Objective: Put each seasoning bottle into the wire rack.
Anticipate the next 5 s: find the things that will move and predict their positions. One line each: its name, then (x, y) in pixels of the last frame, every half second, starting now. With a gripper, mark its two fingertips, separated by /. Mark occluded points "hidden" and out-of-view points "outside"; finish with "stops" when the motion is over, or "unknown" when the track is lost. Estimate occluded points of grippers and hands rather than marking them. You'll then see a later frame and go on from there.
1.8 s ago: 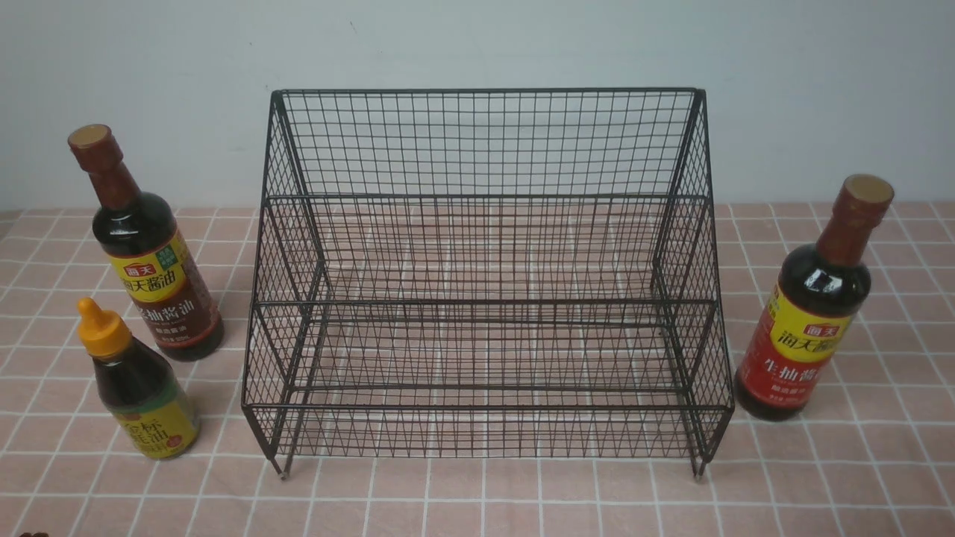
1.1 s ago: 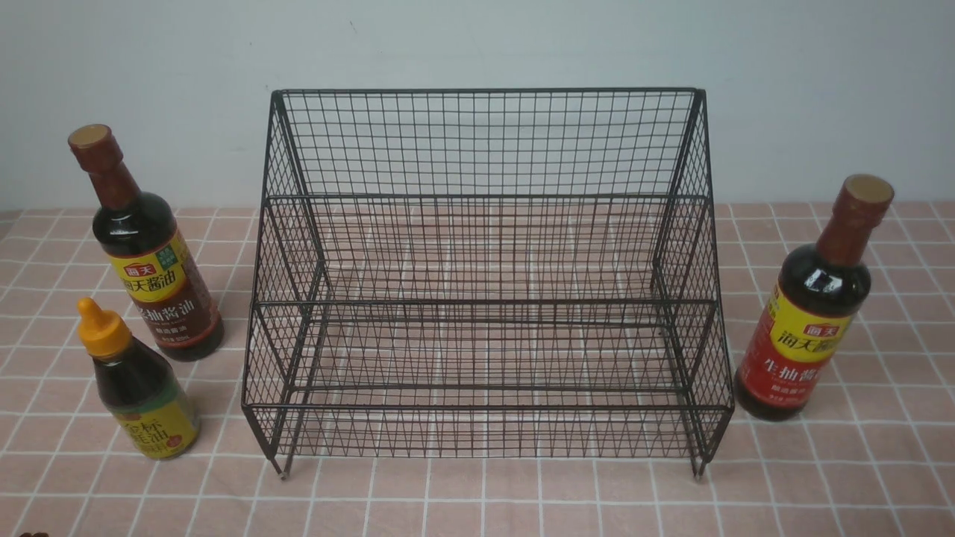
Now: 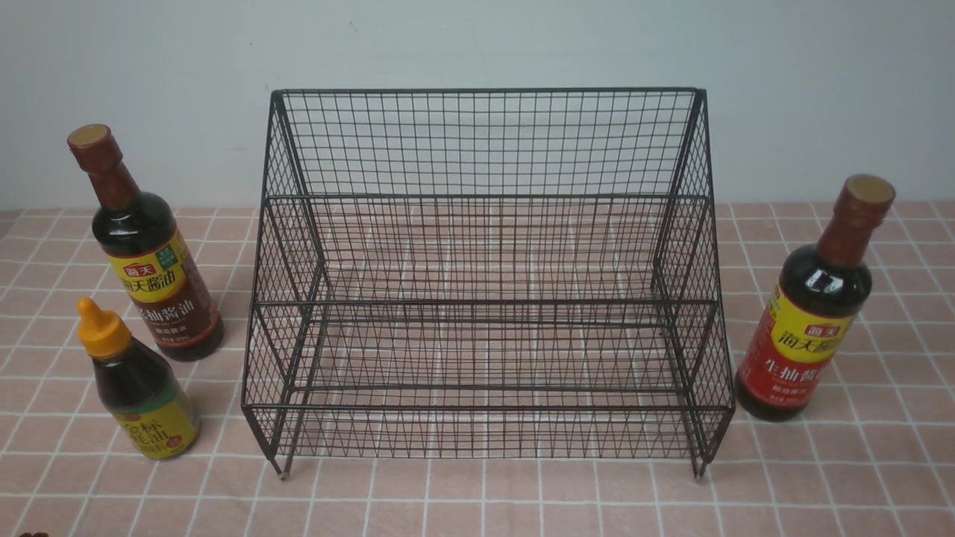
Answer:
red-label soy sauce bottle: (812, 304) (812, 304) (812, 304) (812, 304) (843, 252) (895, 164) (802, 91) (680, 138) (633, 192) (605, 230) (590, 248)
right gripper: outside outside (930, 124)/(954, 116) (857, 137)/(918, 124) (833, 99)/(905, 87) (874, 22)/(924, 14) outside (576, 9)/(613, 0) (562, 62)/(597, 42) (543, 115)/(577, 87) (540, 89)/(580, 64)

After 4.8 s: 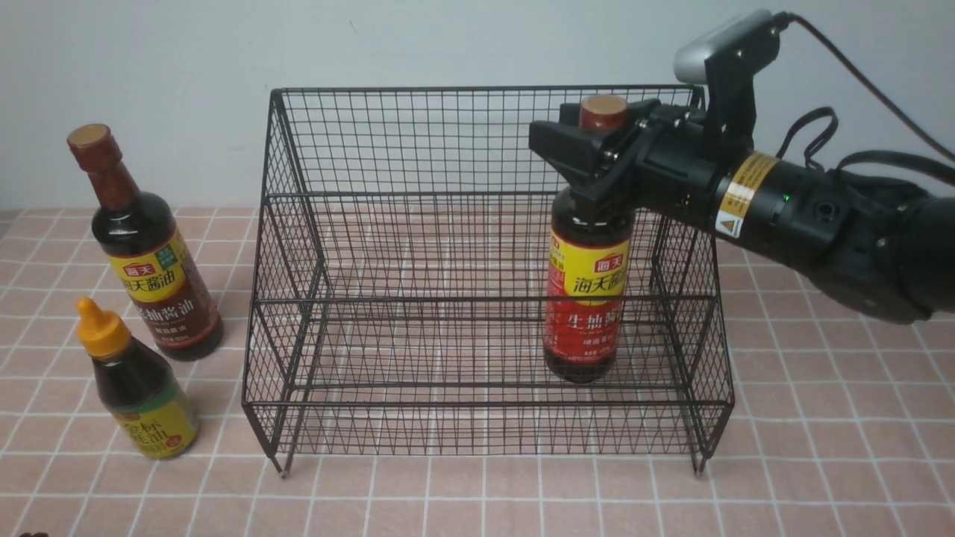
right gripper: (533, 134)/(564, 107) (551, 21)/(603, 0) outside outside outside outside outside outside outside outside outside

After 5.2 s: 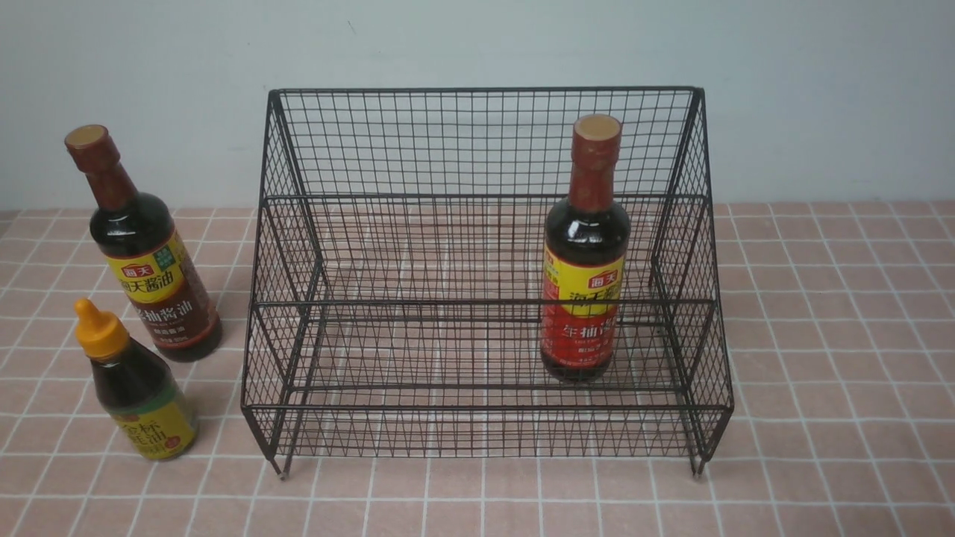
orange-capped squeeze bottle: (139, 383) (139, 383) (138, 383) (138, 377) (159, 346) (237, 314) (315, 282) (370, 329) (372, 358) stops
left gripper: outside (6, 358)/(39, 384) (41, 273)/(106, 271) (86, 289)/(145, 292) (107, 269)/(169, 275) (191, 225)/(253, 235) (276, 182)/(337, 195) (345, 235)/(402, 248) (304, 224)/(367, 239) (107, 108)/(182, 130) (0, 53)/(51, 64)

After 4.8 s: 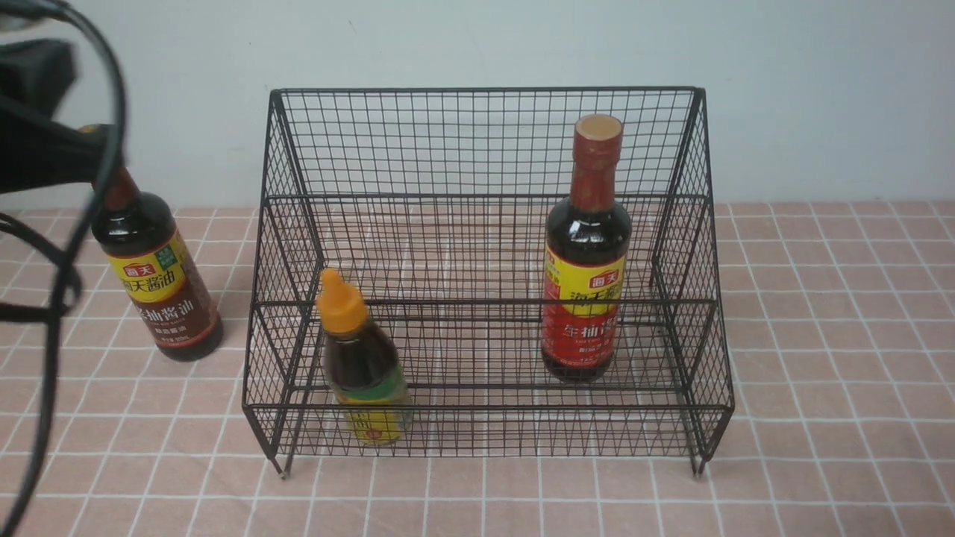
brown-label soy sauce bottle: (146, 249) (146, 249) (146, 249) (143, 250) (140, 251) (53, 59) (158, 17) (310, 12) (315, 75) (320, 135) (327, 169)
left gripper: (0, 37)/(66, 46) (0, 78)/(30, 91) (15, 75)/(100, 75) (46, 106)/(117, 110) (78, 137)/(134, 145) outside outside outside (329, 0)/(365, 2) (339, 3)/(379, 17) (344, 21)/(386, 50)

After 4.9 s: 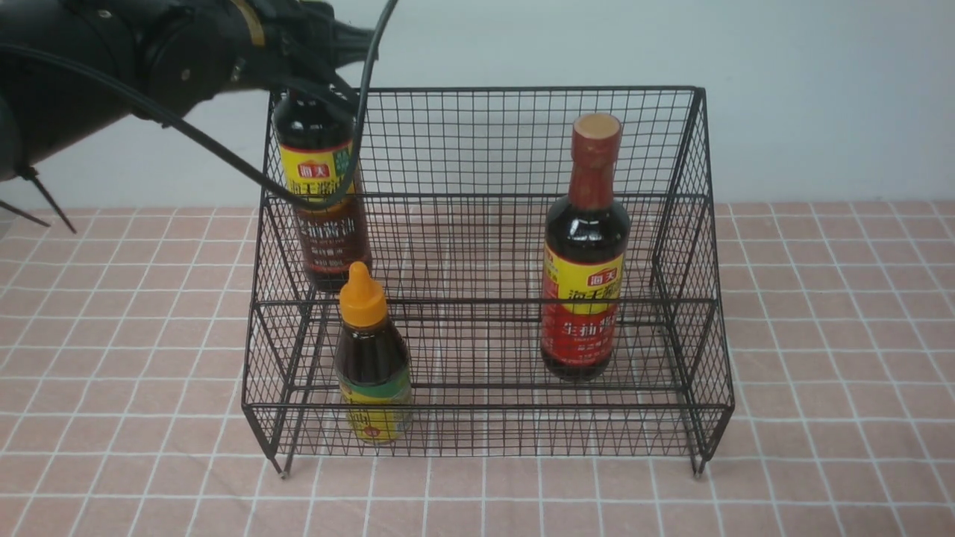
brown-label soy sauce bottle: (319, 166) (358, 183) stops
left gripper: (336, 15)/(378, 43) (375, 45)/(419, 76) (333, 17)/(378, 29) (309, 0)/(354, 2) outside outside outside outside outside outside outside

